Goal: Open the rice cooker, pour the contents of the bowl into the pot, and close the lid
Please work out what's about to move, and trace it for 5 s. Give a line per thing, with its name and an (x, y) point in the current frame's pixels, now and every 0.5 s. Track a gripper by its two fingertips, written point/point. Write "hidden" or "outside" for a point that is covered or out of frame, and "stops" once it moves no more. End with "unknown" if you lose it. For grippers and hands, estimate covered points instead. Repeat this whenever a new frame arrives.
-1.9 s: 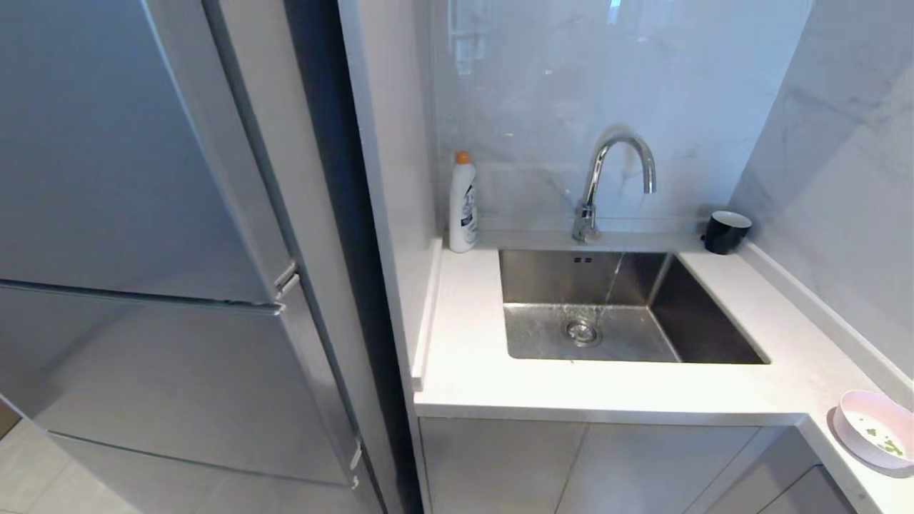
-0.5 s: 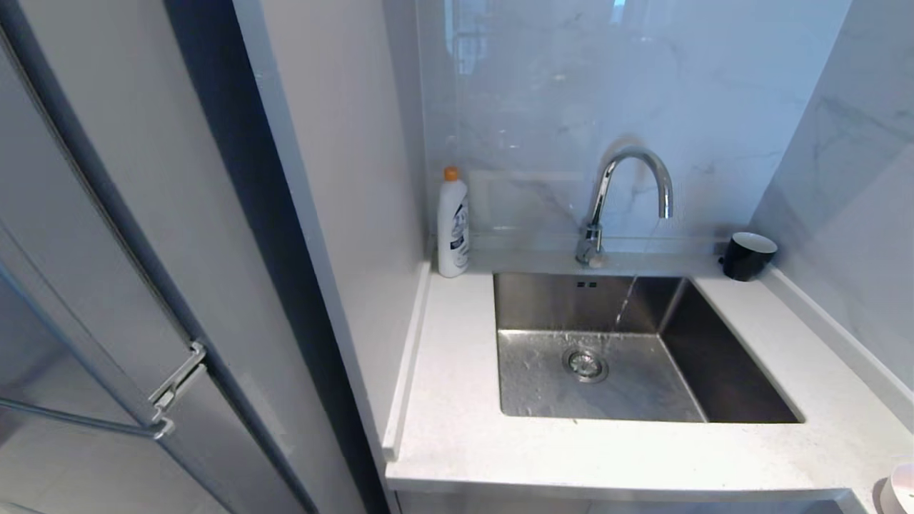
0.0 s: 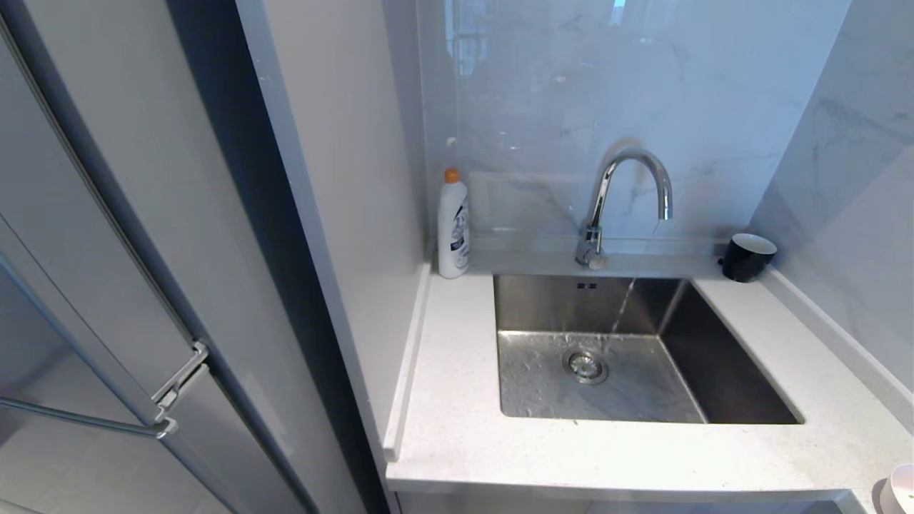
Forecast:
robot's right gripper: outside outside outside outside (891, 375)/(893, 375) outside outside outside outside outside outside

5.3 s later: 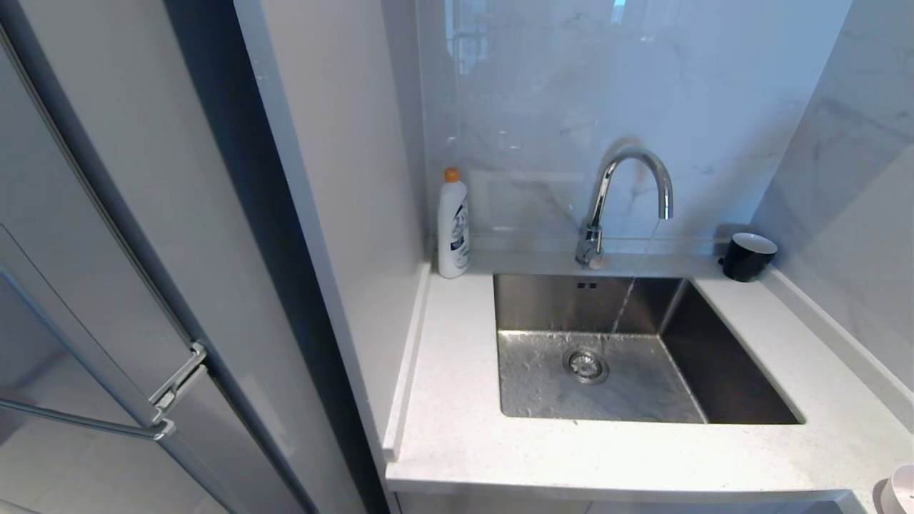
pink bowl with chopped greens: (908, 494) (908, 494) (904, 498) (876, 468) (815, 417) (754, 376) (706, 344) (660, 315) (644, 296) (640, 294) (650, 287)
robot's right gripper: outside outside outside (905, 492)/(908, 493) (838, 439)/(840, 441) (779, 396)/(780, 397) (726, 364)/(728, 365) (682, 330)/(684, 331) (665, 311)/(666, 312) (659, 309)/(660, 310) (671, 301)/(672, 302)

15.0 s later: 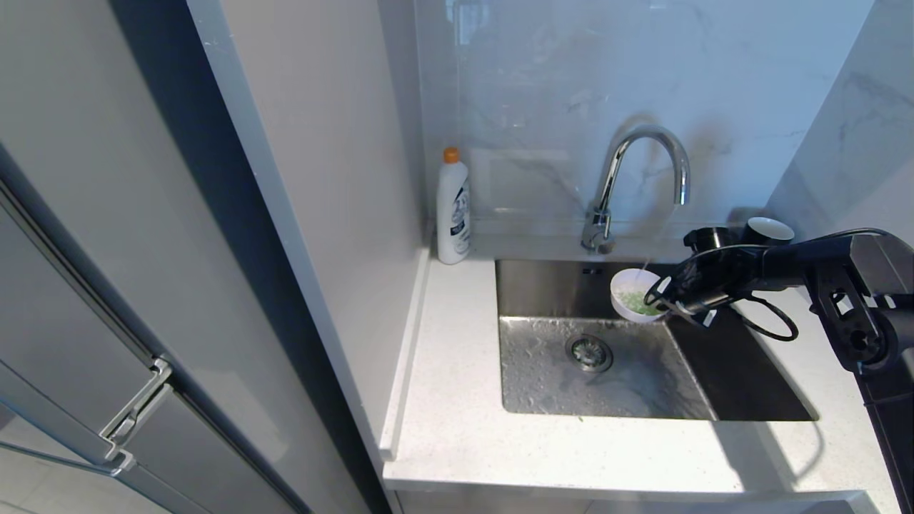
pink bowl with chopped greens: (640, 296) (640, 296) (640, 296) (640, 295) (642, 292) (645, 287) (652, 284) (670, 290) (708, 307) (767, 338) (816, 373)
robot's right gripper: (661, 308)/(662, 309) (661, 308)/(662, 309) (661, 308)/(662, 309) (661, 309)/(662, 310) (664, 306)/(665, 306) (666, 301)/(667, 302) (671, 301)/(672, 302) (692, 300)/(693, 301) (720, 320)/(721, 321) (780, 352)/(782, 353) (861, 396)/(863, 397)

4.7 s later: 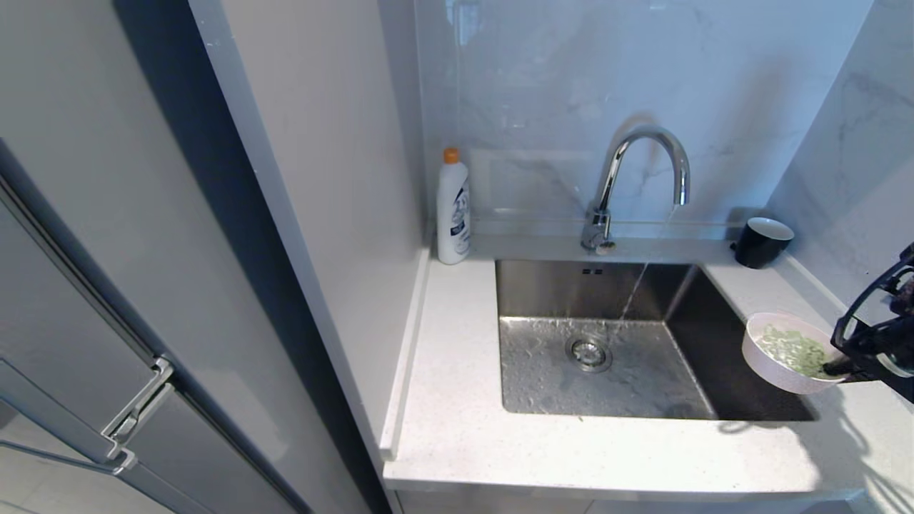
pink bowl with chopped greens: (794, 353) (835, 391) (877, 429) (910, 462) (911, 476) (913, 488) stops
robot's right gripper: (819, 375)/(821, 376) (898, 420)/(900, 421) outside outside outside outside outside outside outside (883, 378)/outside (790, 380)/(809, 385)

